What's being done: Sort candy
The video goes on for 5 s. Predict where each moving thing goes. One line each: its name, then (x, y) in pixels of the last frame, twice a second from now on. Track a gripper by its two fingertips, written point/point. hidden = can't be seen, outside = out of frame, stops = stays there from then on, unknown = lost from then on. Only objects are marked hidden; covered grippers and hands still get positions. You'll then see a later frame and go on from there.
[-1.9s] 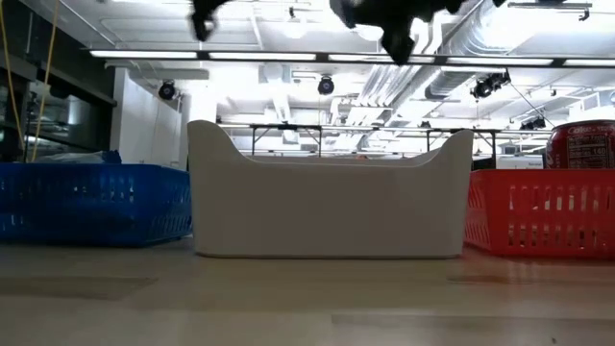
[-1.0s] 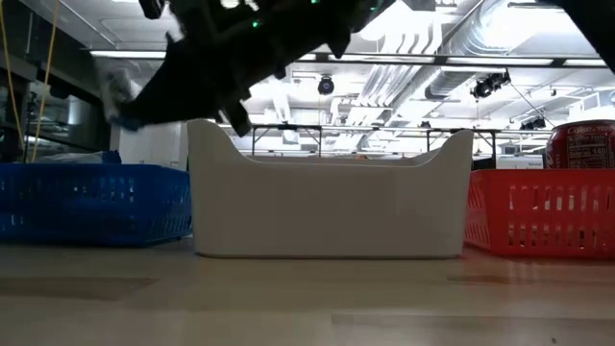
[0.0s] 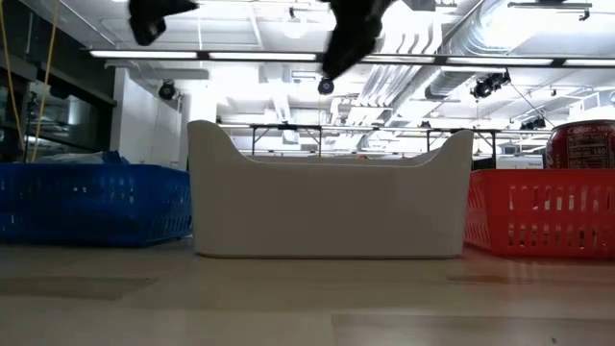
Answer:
blue plastic basket: (82, 204) (82, 204) (82, 204) (82, 204) (82, 204) (82, 204) (82, 204) (101, 204) (121, 204) (129, 204) (129, 204)
white plastic bin: (329, 200) (329, 200) (329, 200) (329, 200) (329, 200) (329, 200) (329, 200) (346, 201) (363, 202) (370, 202) (370, 202)
red plastic basket: (550, 212) (550, 212) (550, 212) (550, 212) (550, 212) (550, 212) (550, 212) (558, 212) (567, 212) stops
robot's left gripper: (199, 2)/outside outside outside outside outside outside outside outside outside outside outside
robot's right gripper: (319, 74)/(325, 81) (394, 104)/(395, 105) (392, 120)/(392, 120) (392, 120)/(392, 120) (347, 73)/(347, 73) (312, 64)/(312, 64) (312, 60)/(312, 60) (313, 54)/(313, 54) (311, 47)/(311, 47) (263, 13)/(263, 13) (105, 38)/(105, 38)

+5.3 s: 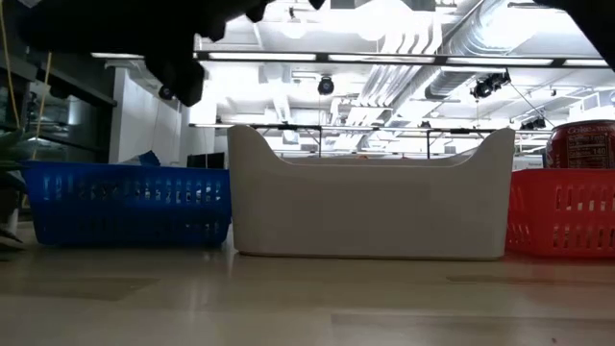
blue plastic basket: (129, 204) (129, 204) (145, 200) (168, 200) stops
white plastic bin: (370, 202) (370, 202) (378, 202) (390, 202) stops
red plastic basket: (571, 212) (571, 212) (574, 213) (582, 213) stops
green leafy plant: (8, 183) (8, 183) (20, 172) (30, 171) (20, 173) (8, 188) (6, 192) (8, 181) (16, 157) (24, 124) (12, 101)
robot's right gripper: (28, 35)/(28, 35) outside outside outside outside outside outside outside outside outside outside

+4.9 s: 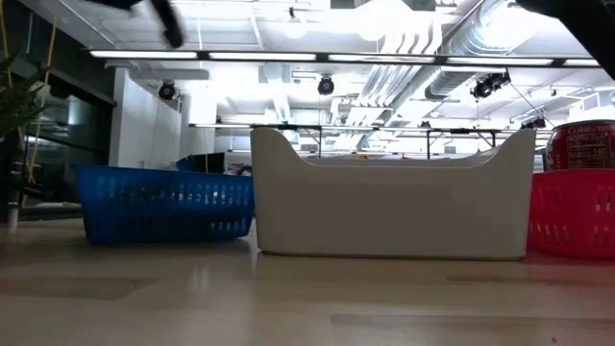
red soda can: hidden hidden hidden hidden hidden hidden hidden hidden hidden (305, 98) (307, 58)
robot's left gripper: outside (132, 59)/(132, 59) (225, 88)/(225, 88) (221, 100)/(221, 100) (207, 92)/(207, 92) (202, 85)/(202, 85) (202, 85)/(202, 85) (202, 85)/(202, 85) (203, 85)/(203, 85) (230, 62)/(230, 54) (259, 49)/(258, 38)
robot's right gripper: outside (248, 71)/(248, 71) (318, 124)/(318, 124) (290, 113)/(294, 118) (273, 161)/(303, 167) (258, 159)/(293, 171) (267, 203)/(302, 207) (269, 214)/(303, 217) (268, 173)/(292, 177) (301, 91)/(315, 96) (306, 53)/(315, 66)

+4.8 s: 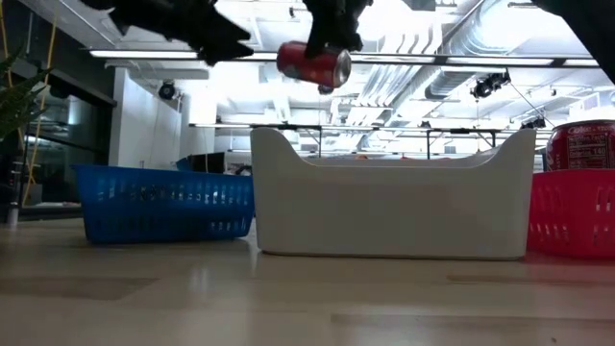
red soda can: (313, 63) (298, 49) (305, 57) (297, 50) (297, 46) (298, 42) (295, 44) (304, 73) (305, 118) (253, 141) (215, 167)
robot's left gripper: (252, 52)/(249, 38) (261, 43)/(262, 40) (260, 43)/(260, 42) (265, 49)/(266, 51) (270, 49)/(272, 53) (279, 35)/(275, 37) (280, 30)/(277, 32) (245, 58)/(244, 56) (220, 64)/(223, 53) (220, 65)/(224, 51) (216, 71)/(219, 58)
robot's right gripper: (309, 61)/(320, 72) (297, 42)/(302, 55) (302, 51)/(307, 57) (294, 46)/(300, 51) (296, 42)/(300, 48) (299, 44)/(297, 46) (297, 46)/(297, 48) (299, 57)/(306, 65) (313, 125)/(323, 136) (238, 140)/(255, 150) (197, 165)/(221, 171)

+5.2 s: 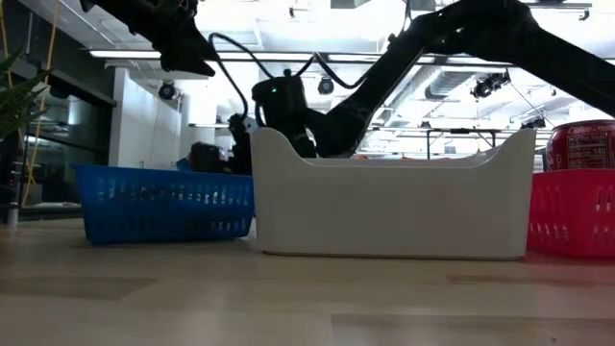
red soda can: (206, 177) (203, 177) (198, 177) stops
robot's left gripper: (214, 73)/(218, 59) (215, 72)/(218, 60) (215, 72)/(218, 60) (215, 72)/(218, 60) (213, 63)/(220, 53) (234, 37)/(238, 14) (263, 45)/(263, 38) outside outside (179, 43)/(179, 43) (181, 66)/(181, 66)
robot's right gripper: (194, 177)/(219, 182) (193, 187)/(220, 193) (184, 185)/(210, 194) (177, 180)/(213, 194) (213, 138)/(235, 147) (328, 102)/(329, 118) (404, 76)/(399, 106) outside/(376, 35) outside/(373, 18) outside/(391, 32) outside/(477, 47)

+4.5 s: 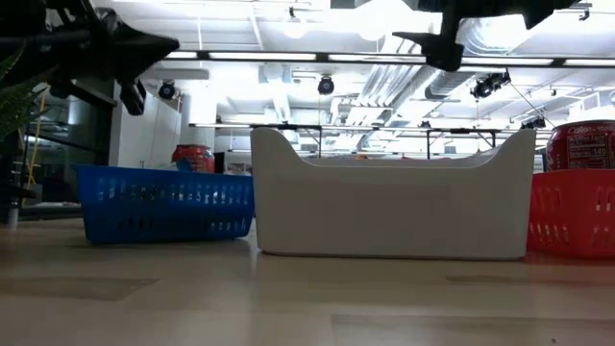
robot's left gripper: (179, 43)/(179, 43) (181, 66)/(181, 66) (181, 66)/(181, 66) (181, 66)/(181, 66) (181, 66)/(181, 66) (181, 66)/(181, 66) (181, 66)/(181, 66) (166, 49)/(166, 48) (159, 36)/(159, 36) stops
robot's right gripper: outside/(391, 32) outside/(477, 47) outside/(473, 31) (481, 44)/(480, 45) (476, 108)/(476, 108) stops

